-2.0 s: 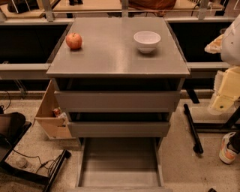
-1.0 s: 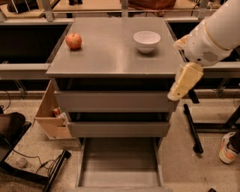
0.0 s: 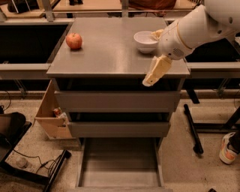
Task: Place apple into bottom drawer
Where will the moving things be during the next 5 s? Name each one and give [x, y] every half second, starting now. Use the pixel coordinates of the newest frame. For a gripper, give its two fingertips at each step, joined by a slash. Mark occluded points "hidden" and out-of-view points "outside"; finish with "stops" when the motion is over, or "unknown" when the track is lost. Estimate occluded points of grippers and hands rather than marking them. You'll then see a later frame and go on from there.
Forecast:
robot gripper with yellow fingers: [146, 84]/[152, 34] [139, 70]/[146, 26] [129, 54]/[144, 17] [123, 50]/[140, 16] [109, 49]/[128, 18] [91, 48]/[111, 21] [73, 47]/[94, 24] [67, 46]/[86, 27] [66, 44]/[77, 31] [66, 42]/[71, 34] [67, 42]/[73, 34]

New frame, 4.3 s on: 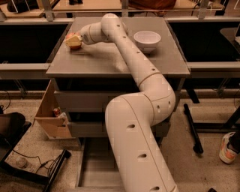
red apple: [74, 41] [75, 40] [76, 40] [83, 34] [105, 8] hidden [130, 8] [132, 53] [130, 82] [128, 91] [127, 96]
robot gripper with yellow fingers: [66, 42]/[71, 34] [67, 42]/[72, 34] [68, 41]/[73, 33] [74, 35]/[80, 27] [95, 9]/[101, 1] outside [118, 9]/[126, 0] [120, 57]/[130, 45] [119, 86]/[130, 73] [118, 95]/[128, 82] [117, 100]/[128, 88]

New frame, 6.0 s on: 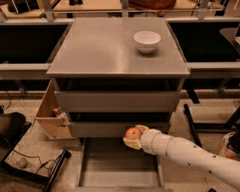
red apple: [134, 135] [134, 138] [135, 141] [129, 145] [124, 148] [120, 149] [118, 149] [116, 152] [116, 153] [116, 156] [115, 159]
robot gripper with yellow fingers: [124, 140]/[136, 127] [125, 143]/[137, 130] [126, 145]/[138, 133] [121, 149]/[132, 138] [117, 151]/[127, 140] [112, 152]/[122, 142] [111, 152]/[120, 142] [109, 156]/[118, 145] [110, 158]/[117, 146] [110, 161]/[116, 148] [109, 164]/[115, 151]

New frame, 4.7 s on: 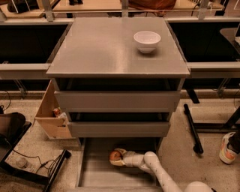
red apple: [116, 157] [114, 160] [114, 160] [114, 161] [114, 161] [114, 162] [113, 164] stops
robot gripper with yellow fingers: [110, 162]/[116, 149] [109, 165]/[114, 153] [109, 166]/[114, 154] [109, 166]/[114, 154] [109, 167]/[114, 154] [110, 173]/[117, 150] [109, 175]/[117, 148] [115, 174]/[122, 146] [126, 173]/[132, 143] [128, 172]/[132, 137] [118, 172]/[117, 132]

